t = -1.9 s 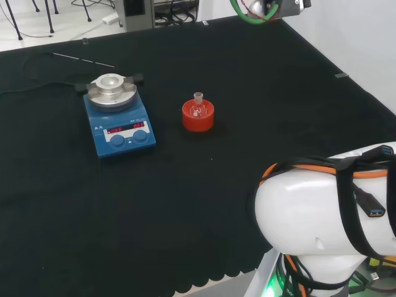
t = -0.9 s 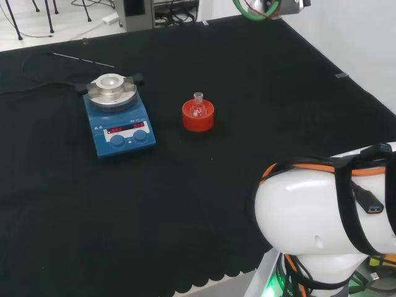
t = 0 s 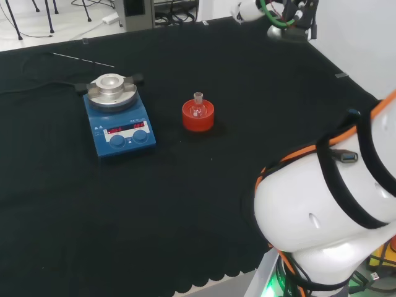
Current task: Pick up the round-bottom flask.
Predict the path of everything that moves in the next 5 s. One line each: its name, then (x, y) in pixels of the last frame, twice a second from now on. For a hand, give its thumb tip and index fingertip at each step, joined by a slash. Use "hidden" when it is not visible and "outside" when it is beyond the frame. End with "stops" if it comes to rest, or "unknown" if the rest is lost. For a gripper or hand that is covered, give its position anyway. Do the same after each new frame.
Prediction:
white and black robot hand: (235, 13)/(242, 0) (225, 31)/(232, 16) (215, 49)/(222, 32) (207, 66)/(214, 47) (204, 77)/(211, 59) (202, 88)/(208, 71) (200, 95)/(207, 77) (201, 102)/(206, 85) (199, 104)/(203, 86) (197, 104)/(201, 86) (195, 104)/(199, 88)

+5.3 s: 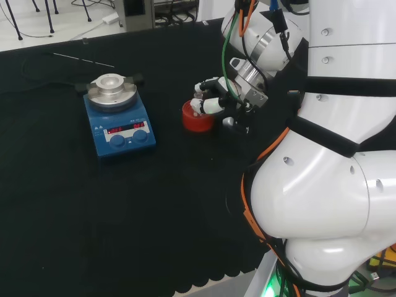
white and black robot hand: (193, 104)/(197, 88) (190, 104)/(194, 90) (189, 104)/(194, 92) (191, 103)/(195, 92) (194, 103)/(197, 95) (193, 102)/(197, 93) (194, 102)/(198, 91) (192, 104)/(196, 89) (190, 104)/(192, 95) (189, 101)/(191, 93) (188, 98)/(191, 90)

